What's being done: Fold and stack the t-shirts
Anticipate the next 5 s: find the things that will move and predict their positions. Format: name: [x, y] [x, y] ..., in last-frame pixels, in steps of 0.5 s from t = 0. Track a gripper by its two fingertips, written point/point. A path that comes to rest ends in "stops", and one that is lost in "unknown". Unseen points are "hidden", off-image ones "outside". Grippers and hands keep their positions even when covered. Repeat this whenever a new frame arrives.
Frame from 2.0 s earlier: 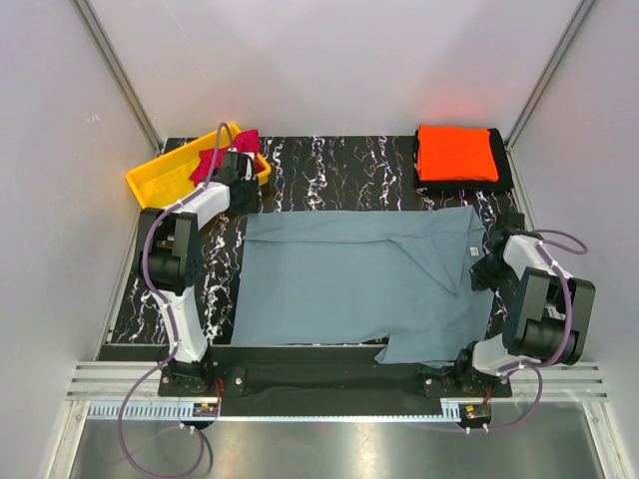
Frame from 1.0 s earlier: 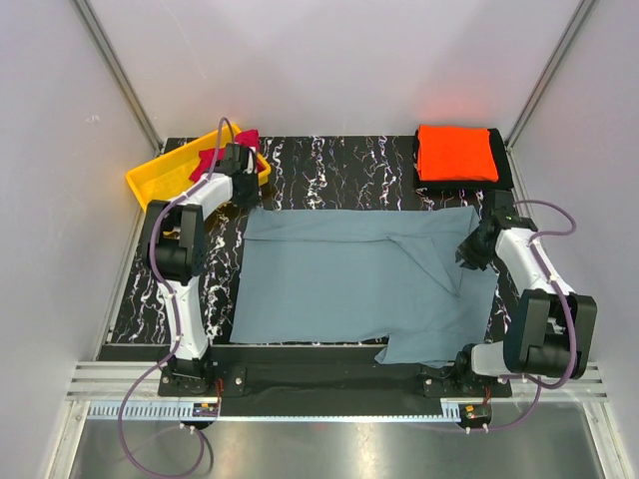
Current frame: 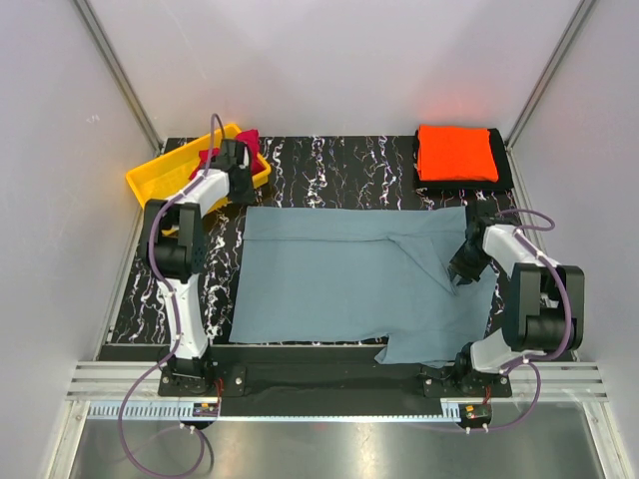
robot's left gripper: [247, 201]/[250, 201] [267, 186]/[274, 186] [278, 213]/[284, 213] [279, 213]/[286, 213] [279, 213]/[286, 213] [288, 218]/[295, 217] [343, 254]/[352, 253] [369, 257]/[377, 256] [376, 267]/[385, 266] [380, 270]/[388, 270] [388, 272]/[388, 272]
robot's right gripper: [453, 280]/[458, 283] [431, 228]/[442, 234] [426, 235]/[436, 239] [422, 239]/[430, 242] [417, 243]/[417, 243] [398, 270]/[403, 271] [447, 274]/[453, 279] [456, 290]/[460, 295] [457, 294]/[458, 296] [459, 290]/[459, 290] [460, 291]/[460, 291]

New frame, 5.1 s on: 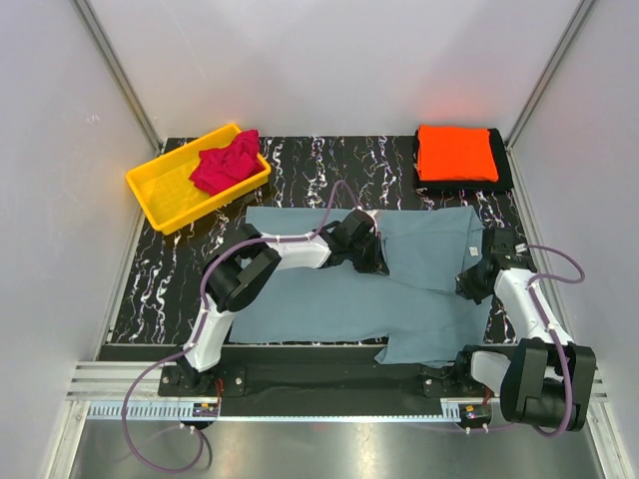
grey-blue t-shirt: [365, 279] [365, 280] [365, 280] [366, 280] [368, 280] [373, 275] [378, 270] [378, 270] [378, 270] [380, 270] [384, 267]
robot's left gripper: [388, 272]/[388, 272] [388, 272]/[388, 272] [381, 273]/[387, 273] [332, 212]/[339, 210] [305, 219]/[313, 217] [304, 206]/[312, 205] [273, 199]/[284, 196] [238, 306]/[245, 296] [244, 333]/[254, 320] [256, 324]/[256, 324] [261, 285]/[261, 285]
robot's right gripper: [459, 292]/[459, 292] [458, 299]/[458, 299] [457, 299]/[461, 307] [469, 230]/[471, 233] [469, 236]/[471, 237] [471, 217]/[474, 220] [465, 212]/[473, 220] [453, 231]/[461, 241] [449, 235]/[457, 244] [455, 242]/[461, 251] [490, 280]/[494, 291]

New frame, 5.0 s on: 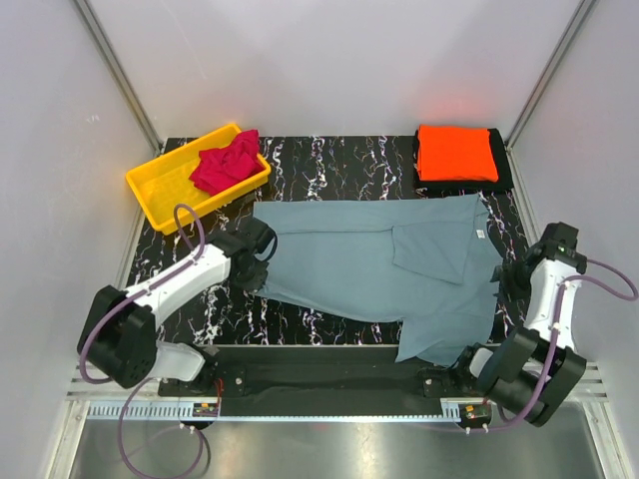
grey-blue t-shirt: [384, 266] [386, 266] [386, 265] [386, 265] [386, 265] [387, 262] [387, 253] [384, 248] stops
robot's left gripper: [261, 285]/[261, 285] [260, 279]/[260, 279] [260, 276]/[260, 276] [259, 277]/[259, 277] [259, 277]/[259, 277] [261, 272]/[261, 272] [257, 254]/[257, 254] [253, 255]/[253, 255] [257, 244]/[257, 244] [255, 249]/[256, 247] [253, 245]/[257, 239]
robot's right gripper: [493, 282]/[496, 294] [487, 300]/[491, 318] [488, 302]/[491, 317] [492, 300]/[497, 317] [489, 304]/[494, 321] [493, 304]/[493, 304] [501, 268]/[501, 268] [495, 242]/[495, 242] [493, 236]/[493, 236] [488, 237]/[489, 238] [494, 243]/[498, 253]

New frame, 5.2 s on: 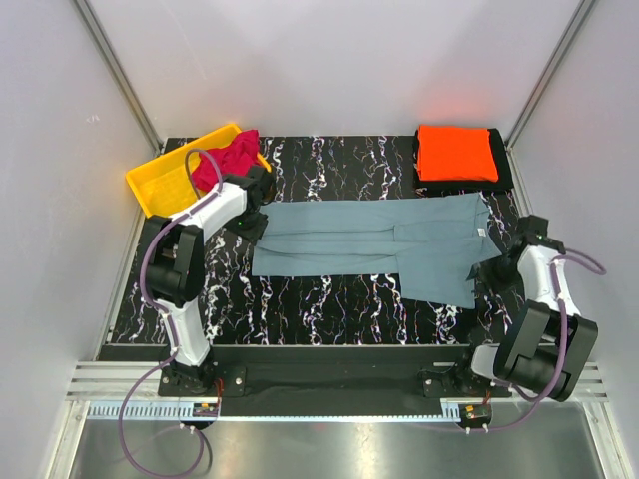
robot's left gripper: [253, 243]/[256, 238] [254, 244]/[257, 239] [254, 246]/[258, 241] [255, 248]/[255, 248] [257, 237]/[257, 237] [255, 236]/[255, 236] [252, 232]/[254, 229] [247, 230]/[249, 227] [242, 232]/[244, 229] [232, 238]/[235, 234] [306, 218]/[315, 215]
robot's right gripper: [470, 281]/[474, 291] [458, 299]/[462, 310] [458, 296]/[461, 304] [462, 291]/[462, 291] [475, 243]/[475, 243] [474, 218]/[474, 218] [468, 218]/[468, 218] [464, 214]/[464, 214] [457, 206]/[457, 206] [447, 203]/[447, 203] [445, 198]/[445, 198]

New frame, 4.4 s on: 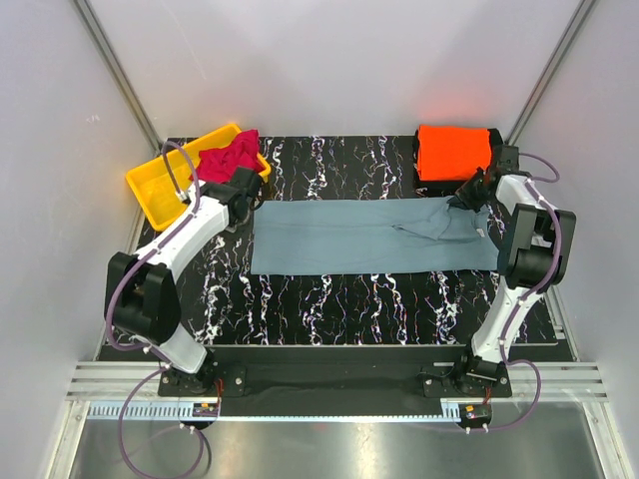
robot's left gripper: [232, 237]/[234, 233] [288, 227]/[296, 223] [384, 212]/[395, 215] [411, 215]/[422, 223] [369, 216]/[382, 221] [310, 222]/[325, 223] [307, 232]/[322, 232] [307, 233]/[322, 233] [308, 236]/[322, 237] [299, 240]/[314, 240] [289, 245]/[305, 245]
robot's right gripper: [450, 203]/[450, 203] [446, 199]/[446, 199] [438, 196]/[438, 196] [437, 199]/[437, 199] [444, 188]/[448, 192] [443, 223]/[448, 229] [438, 230]/[443, 237] [434, 231]/[437, 234] [432, 220]/[434, 224] [432, 219]/[434, 221] [418, 200]/[418, 200]

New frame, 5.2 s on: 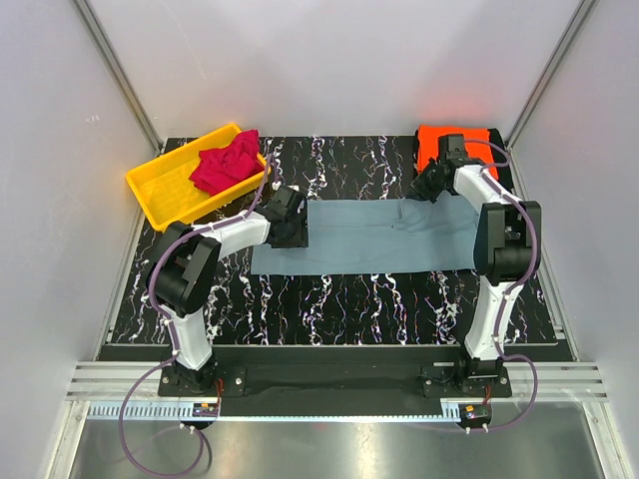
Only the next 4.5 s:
robot's left gripper: [289, 245]/[304, 244] [289, 246]/[305, 244] [290, 245]/[305, 244] [290, 245]/[306, 243] [290, 245]/[306, 243] [290, 245]/[306, 243] [315, 242]/[331, 242] [369, 239]/[379, 239] [403, 221]/[409, 218] [396, 234]/[402, 230]
robot's right gripper: [407, 196]/[407, 196] [392, 192]/[392, 192] [386, 195]/[386, 195] [415, 213]/[415, 213] [427, 243]/[427, 243] [428, 241]/[428, 241] [441, 200]/[447, 206] [448, 205]/[453, 210] [451, 207]/[456, 213] [453, 211]/[457, 215]

